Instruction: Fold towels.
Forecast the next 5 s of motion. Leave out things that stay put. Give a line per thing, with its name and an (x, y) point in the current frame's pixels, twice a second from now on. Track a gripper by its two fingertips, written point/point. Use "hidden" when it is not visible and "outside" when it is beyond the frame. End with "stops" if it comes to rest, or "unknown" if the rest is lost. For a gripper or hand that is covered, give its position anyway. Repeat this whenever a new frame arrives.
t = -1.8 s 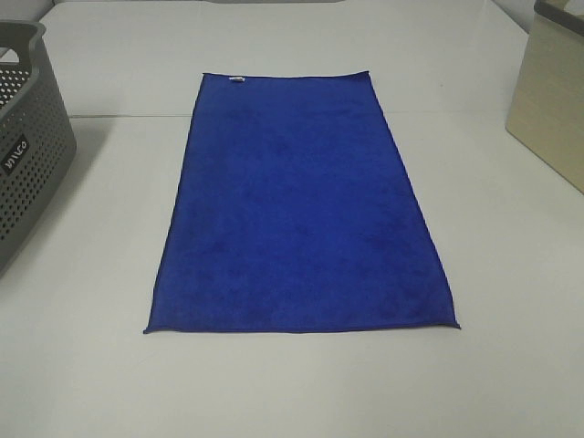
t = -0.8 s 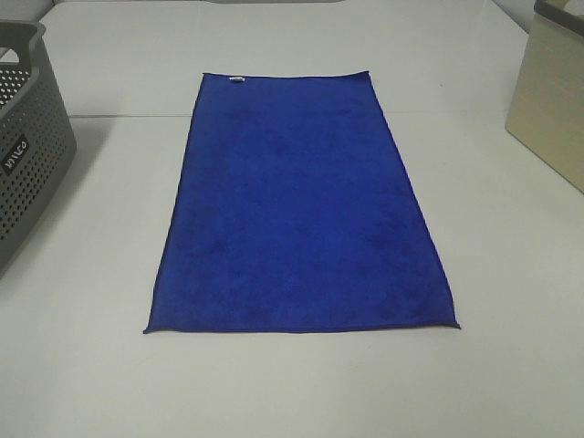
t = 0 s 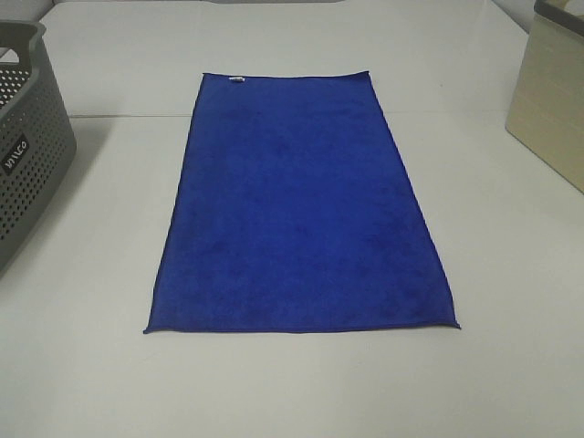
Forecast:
left gripper: outside outside outside outside outside (104, 249)/(16, 270) (146, 260)/(75, 283) (172, 273)/(109, 303) (194, 280)/(136, 306) (244, 290)/(197, 304) (231, 304)/(210, 309)
right gripper: outside outside outside outside outside (475, 267)/(559, 297) (438, 263)/(503, 287) (432, 268)/(494, 294) (419, 267)/(476, 294) (385, 286)/(424, 297) (397, 294)/(416, 297)

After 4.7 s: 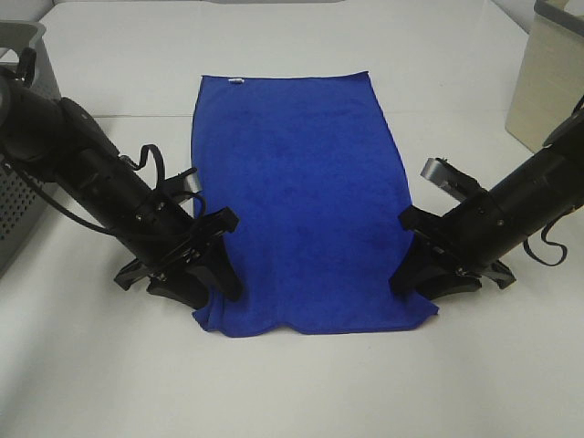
blue towel: (302, 209) (304, 209) (302, 218) (297, 245) (297, 217) (292, 190) (293, 170) (295, 164) (295, 168) stops
left gripper: (236, 298)/(203, 308) (226, 309)/(216, 311) (195, 323)/(188, 326) (151, 343)/(143, 349) (157, 283)/(151, 290) (182, 170)/(176, 175) (205, 125)/(200, 129) (219, 120)/(214, 124) (226, 119)/(216, 126) (227, 117)/(195, 124) (215, 125)/(165, 131)
right gripper: (393, 291)/(422, 297) (401, 297)/(411, 297) (436, 320)/(443, 322) (469, 325)/(476, 331) (466, 251)/(473, 256) (419, 152)/(425, 156) (395, 103)/(401, 107) (389, 103)/(394, 106) (381, 111)/(397, 114) (385, 115)/(415, 116) (417, 122)/(456, 122)

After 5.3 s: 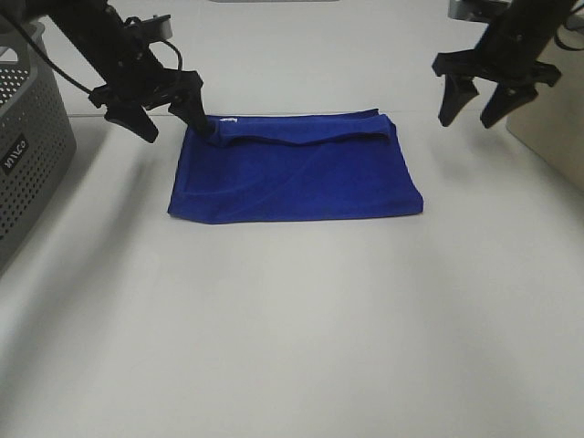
blue towel: (295, 170) (295, 170) (295, 170) (295, 170) (296, 170) (298, 171) (297, 179) (294, 190) (294, 178) (293, 165) (292, 165)
left gripper: (204, 133)/(151, 141) (196, 162)/(146, 174) (193, 188)/(145, 206) (199, 186)/(152, 205) (209, 197)/(180, 209) (220, 208)/(209, 212) (205, 215)/(199, 217) (183, 220)/(178, 223) (194, 191)/(189, 194) (210, 160)/(204, 163) (210, 151)/(194, 155)
right gripper: (443, 125)/(485, 127) (444, 148)/(482, 160) (432, 165)/(463, 185) (421, 179)/(448, 202) (401, 189)/(420, 203) (382, 199)/(391, 203) (391, 203)/(398, 205) (407, 206)/(414, 208) (400, 175)/(406, 177) (387, 144)/(393, 146) (379, 138)/(393, 142)

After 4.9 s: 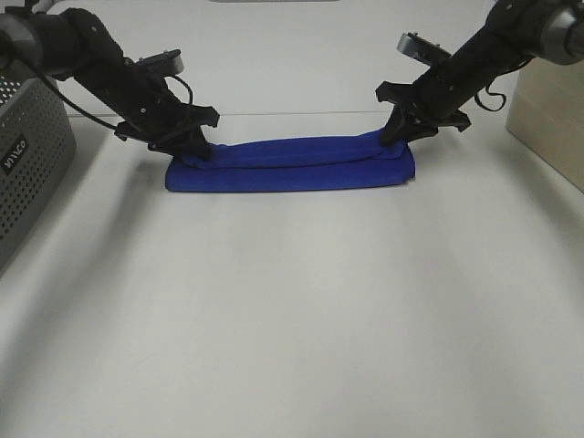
blue towel: (292, 165) (292, 165) (292, 165) (294, 166) (297, 167) (301, 167) (264, 149) (297, 147) (315, 146) (321, 155) (321, 155)
left gripper: (209, 157)/(203, 160) (212, 136)/(169, 142) (183, 146)/(131, 153) (204, 154)/(153, 169) (234, 160)/(179, 173) (215, 176)/(205, 179) (184, 125)/(177, 129) (264, 110)/(257, 115) (304, 104)/(297, 109) (357, 101)/(321, 120) (260, 36)/(221, 54)
right gripper: (382, 142)/(389, 144) (369, 126)/(404, 135) (399, 118)/(444, 123) (398, 114)/(443, 120) (398, 114)/(443, 120) (398, 114)/(443, 120) (403, 94)/(451, 99) (412, 63)/(461, 68) (408, 47)/(457, 55) (405, 31)/(454, 41) (363, 11)/(403, 32)

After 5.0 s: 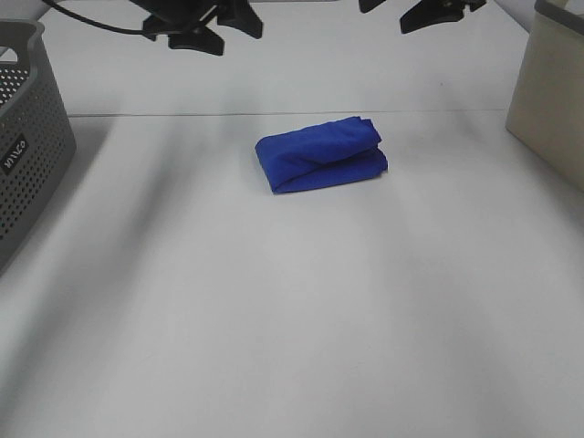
left gripper: (260, 36)/(221, 54) (235, 59)/(194, 72) (219, 74)/(177, 85) (173, 36)/(124, 38) outside outside outside outside outside outside outside
right gripper: (363, 11)/(403, 32) (337, 88)/(375, 102) (327, 139)/(363, 149) (374, 56)/(422, 62) outside outside outside outside outside outside outside

